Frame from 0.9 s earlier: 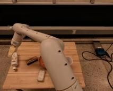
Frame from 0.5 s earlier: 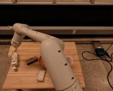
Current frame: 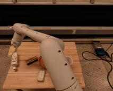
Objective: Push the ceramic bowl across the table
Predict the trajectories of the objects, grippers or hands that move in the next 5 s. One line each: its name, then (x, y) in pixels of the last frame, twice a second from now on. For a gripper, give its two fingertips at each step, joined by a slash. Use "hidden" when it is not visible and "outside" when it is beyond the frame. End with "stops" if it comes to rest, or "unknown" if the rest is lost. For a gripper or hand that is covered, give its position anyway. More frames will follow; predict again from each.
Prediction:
robot's right gripper: (16, 51)/(10, 58) (16, 51)/(10, 58) (16, 51)/(10, 58) (16, 51)/(10, 58) (16, 51)/(11, 59) (24, 54)/(18, 64) (36, 57)/(30, 67) (44, 56)/(38, 64) (48, 58)/(42, 66) (49, 60)/(47, 63) (51, 60)/(51, 61)

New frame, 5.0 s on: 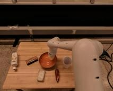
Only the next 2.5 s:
orange ceramic bowl: (48, 60) (49, 60) (52, 58) (56, 56) (59, 54) (61, 53)
robot's right gripper: (51, 60)/(51, 61) (53, 58)/(53, 58) (57, 56)/(56, 56) (60, 54)/(60, 55) (63, 52)/(63, 52) (66, 50)/(64, 52)

